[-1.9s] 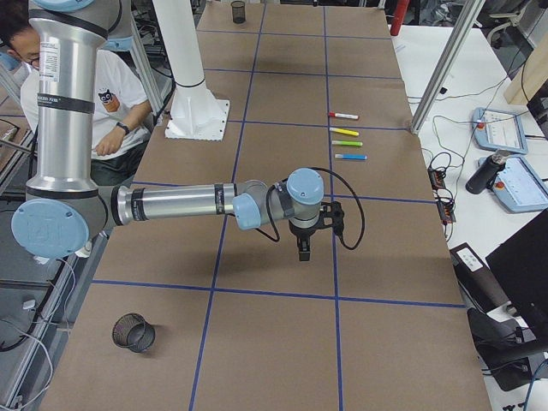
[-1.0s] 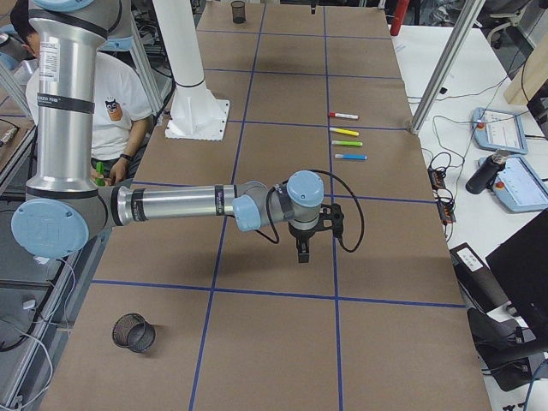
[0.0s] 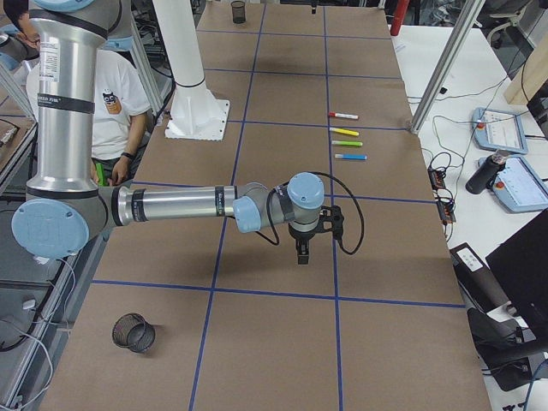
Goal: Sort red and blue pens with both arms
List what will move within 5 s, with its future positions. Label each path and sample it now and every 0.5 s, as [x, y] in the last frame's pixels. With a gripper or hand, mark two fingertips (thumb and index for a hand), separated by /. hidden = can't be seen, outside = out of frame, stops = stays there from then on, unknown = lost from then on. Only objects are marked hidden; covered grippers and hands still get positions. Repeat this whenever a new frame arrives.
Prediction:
hand on the right: [110, 177]/[112, 185] [110, 177]/[112, 185] [109, 173]/[111, 181] [96, 130]/[95, 139] [88, 111]/[87, 114] [80, 92]/[79, 90] [73, 73]/[71, 66] [86, 107]/[85, 104] [99, 140]/[99, 142] [111, 174]/[113, 180] [111, 174]/[113, 180]
robot's right gripper: [300, 232]/[302, 258] [300, 232]/[302, 259] [300, 231]/[302, 258] [300, 231]/[303, 257] [300, 222]/[304, 248] [309, 202]/[313, 227] [316, 175]/[320, 196] [324, 156]/[327, 173] [337, 147]/[338, 162] [338, 145]/[338, 160] [342, 148]/[340, 163]

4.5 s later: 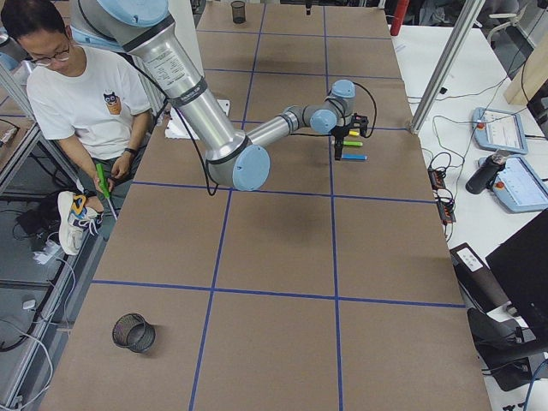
blue pen: [350, 157] [350, 157] [350, 157] [350, 156] [351, 156] [350, 160] [348, 163] [345, 170] [338, 179] [330, 185] [322, 191]
robot's left gripper: [309, 13]/[307, 19] [309, 13]/[307, 19] [309, 13]/[308, 19] [309, 13]/[308, 19] [310, 13]/[308, 19] [315, 18]/[314, 24] [323, 29]/[322, 34] [329, 45]/[327, 51] [331, 67]/[330, 73] [334, 87]/[333, 94] [336, 101]/[335, 108]
robot's right gripper: [338, 145]/[338, 160] [342, 148]/[340, 163] [342, 149]/[341, 161] [342, 152]/[341, 160] [341, 154]/[341, 157] [343, 150]/[343, 153] [338, 156]/[338, 159] [332, 165]/[331, 169] [325, 174]/[324, 178] [317, 180]/[315, 184] [311, 184]/[309, 188]

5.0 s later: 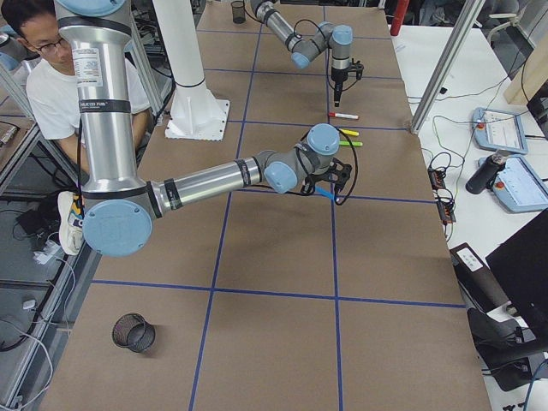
blue pen: [321, 192] [319, 194] [317, 196] [315, 198] [315, 198] [315, 198] [310, 201] [296, 208] [287, 213] stops
white pen with red cap: [343, 116] [343, 116] [343, 116] [343, 116] [343, 114] [341, 104] [336, 90] [327, 66] [318, 44] [313, 30] [309, 17]
robot's left gripper: [336, 101]/[334, 109] [334, 108]/[332, 116] [333, 112]/[331, 119] [332, 114]/[330, 120] [331, 116]/[330, 120] [332, 114]/[332, 115] [322, 90]/[322, 92] [312, 68]/[313, 69] [307, 46]/[308, 46] [297, 29]/[298, 29] [297, 21]/[298, 21]
robot's right gripper: [311, 184]/[309, 188] [307, 187]/[305, 191] [305, 190]/[303, 194] [304, 190]/[303, 194] [304, 190]/[302, 194] [305, 190]/[303, 194] [302, 192]/[300, 196] [285, 203]/[283, 208] [277, 203]/[275, 208] stops

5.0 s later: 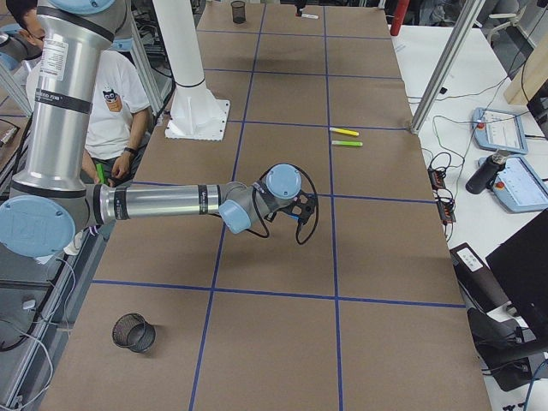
blue pen: [286, 214] [287, 215] [287, 215] [287, 216] [287, 218] [284, 220] [280, 223] stops
white pen with red cap: [308, 16] hidden hidden hidden hidden hidden hidden hidden hidden [235, 5] [237, 10]
robot's left gripper: [298, 21]/[299, 21] [304, 15]/[304, 16] [298, 3]/[298, 5] outside outside outside outside outside outside outside outside/[232, 0]
robot's right gripper: [278, 204]/[276, 208] [279, 206]/[276, 210] [279, 206]/[277, 211] [280, 207]/[278, 211] [280, 208]/[277, 213] [276, 212]/[274, 216] [273, 214]/[270, 218] stops

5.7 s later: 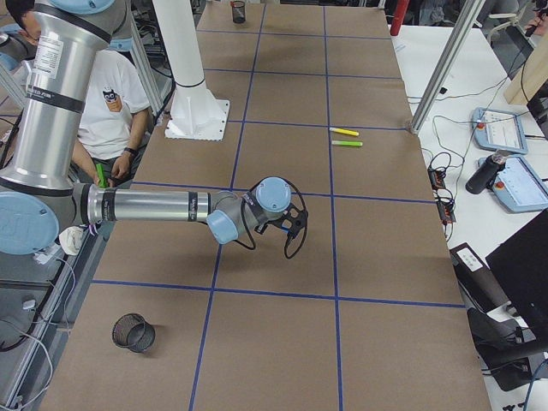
blue pen: [276, 226] [257, 238] [256, 261] [259, 296] [250, 323] [235, 346] [208, 348] [178, 346] hidden hidden hidden
robot's left gripper: outside outside/[272, 1] outside outside outside outside outside/[314, 0] [312, 0]/[314, 2] [311, 4]/[313, 6] stops
robot's right gripper: [270, 217]/[268, 221] [255, 229]/[252, 233] [245, 251]/[242, 255] [250, 283]/[247, 287] [240, 314]/[238, 319] [220, 338]/[218, 344] [199, 348]/[197, 355] [166, 340]/[163, 347] [130, 322]/[126, 329] [108, 311]/[104, 318] [100, 312]/[97, 318]

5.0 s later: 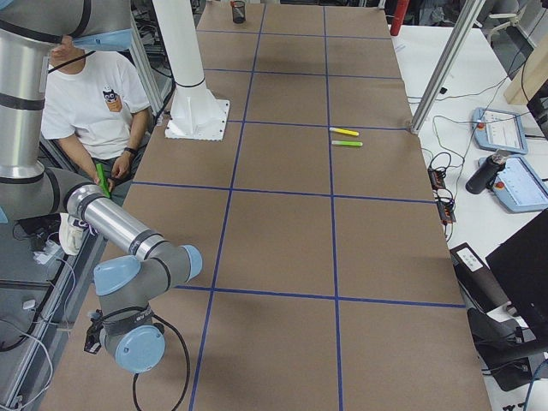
robot's left gripper: [312, 8]/[314, 9] [312, 8]/[314, 9] [312, 8]/[314, 9] [312, 8]/[314, 9] [312, 8]/[314, 9] [312, 8]/[314, 9] [311, 8]/[313, 9] [313, 8]/[314, 9] [319, 4]/[319, 6] outside/[320, 1] outside/[315, 1]
robot's right gripper: [100, 312]/[96, 318] [99, 313]/[96, 319] [100, 314]/[96, 321] [108, 312]/[97, 328] [143, 310]/[125, 343] [170, 324]/[156, 359] [195, 350]/[179, 387] [255, 334]/[244, 370] [307, 286]/[304, 318] [320, 257]/[319, 286] [323, 242]/[324, 271]

